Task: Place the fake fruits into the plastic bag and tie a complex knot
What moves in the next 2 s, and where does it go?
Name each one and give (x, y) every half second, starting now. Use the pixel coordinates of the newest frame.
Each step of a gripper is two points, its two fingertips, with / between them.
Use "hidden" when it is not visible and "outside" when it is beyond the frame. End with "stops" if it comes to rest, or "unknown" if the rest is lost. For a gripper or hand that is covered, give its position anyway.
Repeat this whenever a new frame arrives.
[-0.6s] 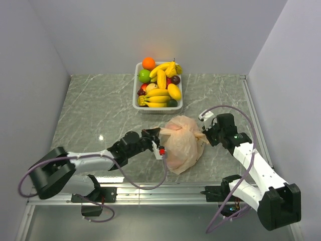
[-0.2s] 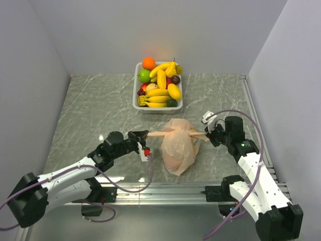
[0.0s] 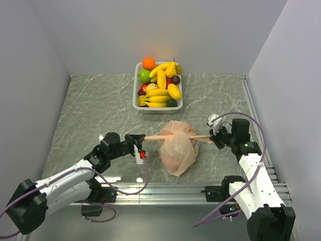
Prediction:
translucent orange plastic bag: (178, 147) (173, 145) (168, 143) stops
robot's left gripper: (143, 135)/(143, 135) (142, 114)/(142, 114) (137, 136)/(137, 136) (143, 117)/(148, 135) (130, 101)/(143, 105)
robot's right gripper: (212, 138)/(212, 138) (215, 125)/(215, 125) (199, 136)/(199, 136) (192, 135)/(197, 127) (184, 127)/(193, 120)

